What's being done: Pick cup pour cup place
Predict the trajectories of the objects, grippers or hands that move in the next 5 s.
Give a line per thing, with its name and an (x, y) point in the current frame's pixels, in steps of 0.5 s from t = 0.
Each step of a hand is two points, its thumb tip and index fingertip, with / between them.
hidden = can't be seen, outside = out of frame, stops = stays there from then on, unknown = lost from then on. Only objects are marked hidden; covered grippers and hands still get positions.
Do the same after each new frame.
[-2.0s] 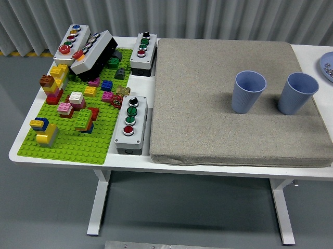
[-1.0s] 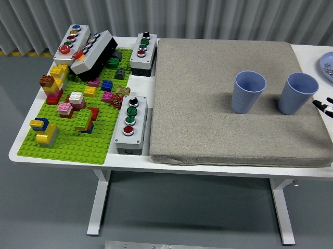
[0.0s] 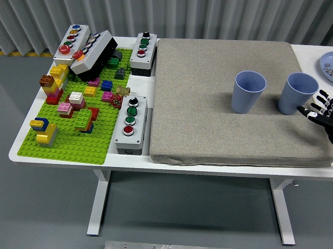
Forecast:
blue plastic cup: (298, 93) (298, 93) (298, 93) (298, 93) (298, 93) (298, 93) (297, 93) (295, 92) (294, 82) (292, 72) (289, 66)
right robot hand: (298, 107)/(320, 91) (294, 103)/(316, 86) (292, 100)/(314, 83) (288, 98)/(309, 82) (286, 98)/(305, 83) (284, 97)/(301, 83) (284, 94)/(297, 82) (284, 91)/(295, 80) (279, 85)/(292, 70) (276, 81)/(289, 62) (273, 79)/(285, 56)

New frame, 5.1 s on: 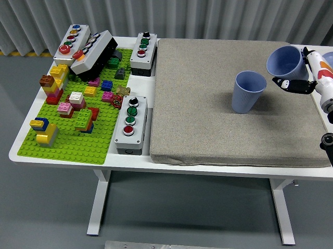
blue plastic cup: (288, 65) (281, 67) (281, 66) (279, 68) (278, 69) (277, 69) (275, 68) (276, 67) stops
right robot hand: (273, 79)/(285, 55) (266, 82)/(277, 57) (267, 82)/(275, 56) (266, 85)/(273, 58) (265, 86)/(271, 58) (266, 86)/(270, 56) (265, 85)/(267, 55) (266, 84)/(268, 54) (267, 84)/(268, 54) stops

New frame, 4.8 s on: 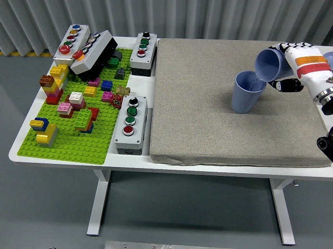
blue plastic cup: (277, 64) (277, 65) (275, 65) (274, 66) (274, 65) (275, 63) (277, 61) (297, 53) (312, 65) (306, 82) (299, 91)
right robot hand: (268, 82)/(268, 52) (268, 82)/(268, 52) (268, 83)/(266, 53) (268, 84)/(265, 53) (269, 82)/(265, 52) (270, 81)/(266, 50) (271, 79)/(268, 48) (284, 68)/(293, 42) (297, 68)/(312, 52) (292, 80)/(307, 69) (285, 90)/(300, 78)

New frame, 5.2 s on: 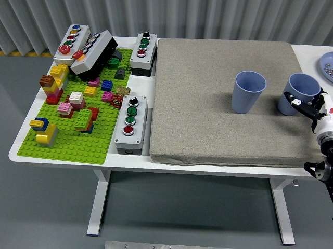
right robot hand: (284, 93)/(299, 81) (280, 95)/(294, 83) (278, 96)/(293, 83) (277, 98)/(293, 84) (277, 100)/(293, 85) (278, 103)/(297, 86) (291, 105)/(312, 88) (303, 85)/(326, 67) (310, 69)/(332, 51) outside outside

